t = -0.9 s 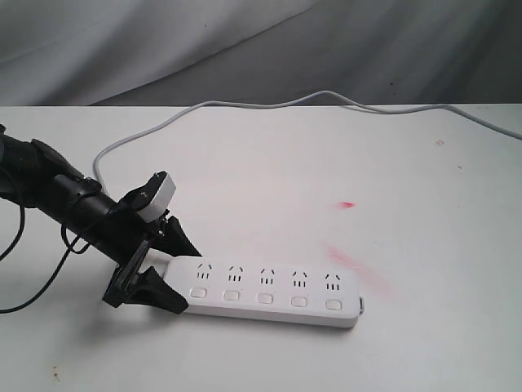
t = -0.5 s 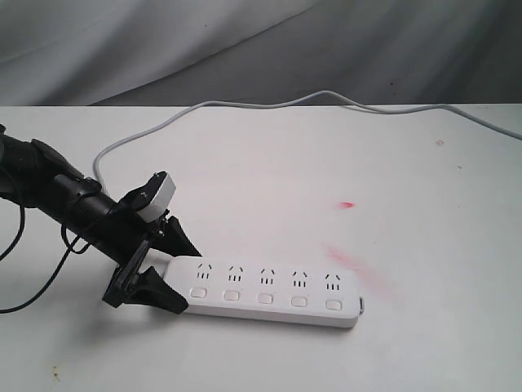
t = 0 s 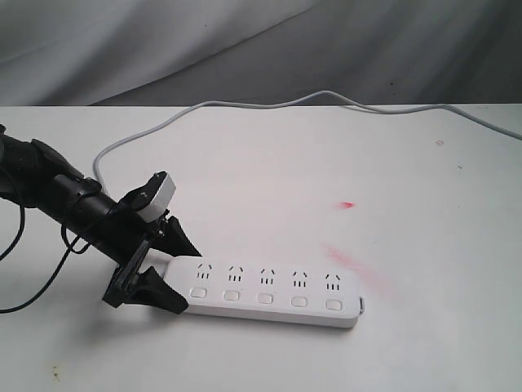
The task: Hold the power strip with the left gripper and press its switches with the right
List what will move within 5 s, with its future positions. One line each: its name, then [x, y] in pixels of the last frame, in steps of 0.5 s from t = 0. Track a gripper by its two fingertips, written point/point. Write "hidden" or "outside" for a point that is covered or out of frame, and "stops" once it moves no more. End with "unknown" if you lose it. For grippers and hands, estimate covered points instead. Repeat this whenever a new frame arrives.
black robot gripper: [201, 258]/[186, 308] [201, 258]/[186, 308] [201, 258]/[186, 308] [201, 258]/[186, 308] [201, 258]/[186, 308] [201, 258]/[186, 308] [201, 258]/[186, 308] [202, 257]/[184, 312] [186, 217]/[169, 282] [130, 121]/[127, 182] [50, 54]/[52, 66]

